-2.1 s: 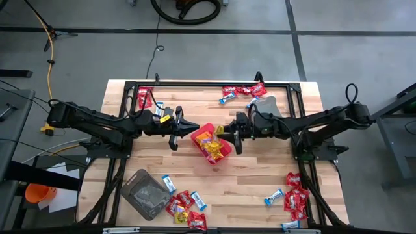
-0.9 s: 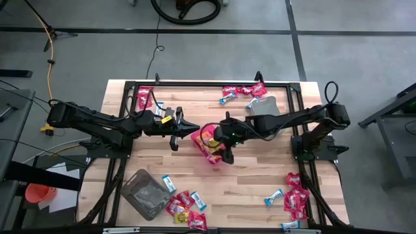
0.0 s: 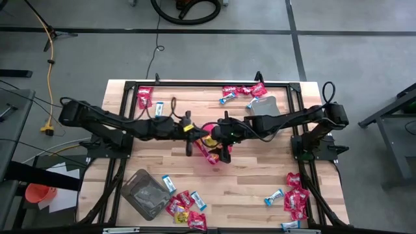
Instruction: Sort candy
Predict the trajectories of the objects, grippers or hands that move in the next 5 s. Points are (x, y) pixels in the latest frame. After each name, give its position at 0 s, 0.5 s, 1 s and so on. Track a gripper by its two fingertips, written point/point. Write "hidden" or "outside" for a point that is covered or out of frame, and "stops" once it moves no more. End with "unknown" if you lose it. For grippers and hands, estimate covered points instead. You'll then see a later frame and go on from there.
robot's left gripper: (210, 134)/(210, 134) (209, 143)/(209, 143) (193, 132)/(193, 132) (183, 127)/(183, 127) (184, 129)/(184, 129) (183, 172)/(180, 181) (186, 207)/(183, 220) (185, 209)/(184, 221) (184, 208)/(184, 214) (185, 211)/(185, 211) (200, 178)/(200, 178)
robot's right gripper: (208, 153)/(209, 141) (211, 150)/(211, 138) (227, 145)/(227, 133) (245, 135)/(247, 123) (244, 135)/(246, 124) (244, 136)/(247, 124) (253, 138)/(253, 126) stops

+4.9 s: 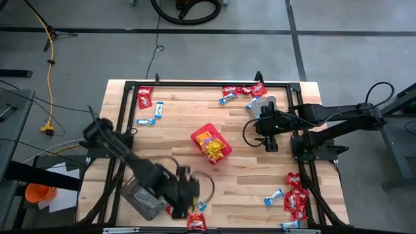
robot's left gripper: (195, 194)/(195, 194) (217, 140)/(217, 140) (211, 136)/(211, 136) (208, 133)/(208, 137) (202, 115)/(201, 124) (194, 113)/(194, 120) (194, 116)/(194, 121) (167, 115)/(173, 119) (145, 120)/(151, 125) (145, 120)/(151, 124) (148, 122)/(148, 122)
robot's right gripper: (255, 139)/(254, 126) (257, 139)/(256, 126) (257, 136)/(258, 124) (245, 127)/(249, 117) (245, 126)/(249, 116) (243, 124)/(247, 113) (241, 121)/(245, 110) (241, 119)/(246, 109) (241, 119)/(246, 108) (239, 120)/(244, 110) (238, 121)/(243, 111)

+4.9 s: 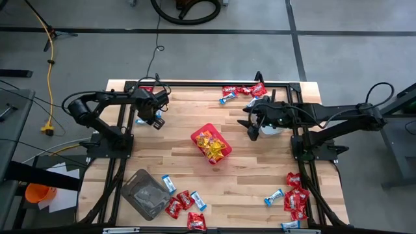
blue and white candy bar: (146, 121) hidden hidden hidden (157, 201) stops
robot's left gripper: (146, 122)/(149, 124) (157, 120)/(157, 120) (133, 172)/(134, 172) (140, 198)/(141, 200) (139, 194)/(142, 201) (180, 156)/(181, 162) (191, 111)/(194, 119) (191, 112)/(193, 120) (190, 112)/(193, 120) (190, 111)/(192, 119) (177, 96)/(180, 104)
robot's right gripper: (238, 121)/(243, 111) (238, 121)/(243, 110) (238, 117)/(244, 106) (240, 110)/(246, 100) (239, 110)/(245, 100) (236, 121)/(240, 111) (243, 139)/(246, 131) (275, 194)/(274, 182) (273, 205)/(270, 193) (271, 194)/(271, 193) (250, 161)/(250, 161)

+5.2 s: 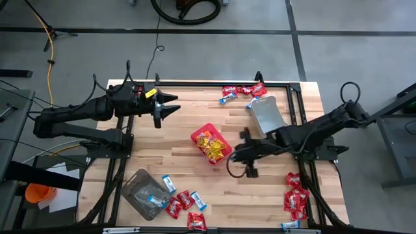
blue and white candy bar: hidden (200, 176) (165, 191) (153, 199) (153, 203) stops
robot's left gripper: (178, 98)/(180, 106) (179, 99)/(181, 108) (179, 102)/(181, 110) (179, 101)/(181, 110) (179, 100)/(181, 108) (178, 99)/(181, 106) (178, 103)/(180, 109) (178, 103)/(180, 110) (177, 101)/(181, 107) (177, 106)/(184, 108) (158, 106)/(166, 109)
robot's right gripper: (232, 161)/(232, 161) (197, 180)/(197, 179) (158, 192)/(158, 192) (153, 199)/(153, 196) (161, 203)/(159, 190) (193, 176)/(191, 162) (224, 174)/(221, 161) (232, 181)/(235, 170) (234, 171)/(237, 159) (244, 133)/(250, 122) (246, 118)/(253, 111)

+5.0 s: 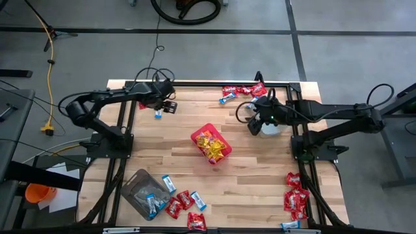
blue and white candy bar: (159, 110) (158, 109) (155, 124) (150, 150) (146, 176) (141, 191) (141, 196) (147, 193) (151, 190) stops
robot's left gripper: (158, 106)/(166, 109) (155, 111)/(163, 111) (162, 115)/(164, 115) (172, 121)/(172, 121) (155, 175)/(155, 175) (132, 194)/(132, 194) (129, 199)/(130, 200) (128, 198)/(131, 202) (144, 194)/(147, 198) (163, 183)/(164, 186) (185, 147)/(186, 149)

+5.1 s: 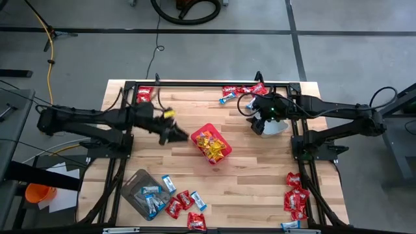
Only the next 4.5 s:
blue and white candy bar: (228, 98) (228, 98) (228, 98) (228, 98) (228, 98) (229, 97) (223, 98) (207, 105) (200, 111) (200, 112)
robot's left gripper: (189, 136)/(188, 140) (187, 86)/(189, 93) (188, 91)/(190, 96) (188, 91)/(190, 96) (188, 92)/(190, 96) (189, 96)/(189, 101) (181, 100)/(179, 104) (195, 107)/(195, 112) (204, 110)/(202, 117) (203, 114)/(203, 115)
robot's right gripper: (247, 119)/(252, 110) (252, 113)/(258, 105) (237, 99)/(246, 96) (222, 92)/(231, 92) (223, 96)/(232, 99) (230, 97)/(230, 97) (227, 90)/(227, 90) (205, 106)/(205, 106) (201, 113)/(201, 113) (201, 113)/(201, 112)

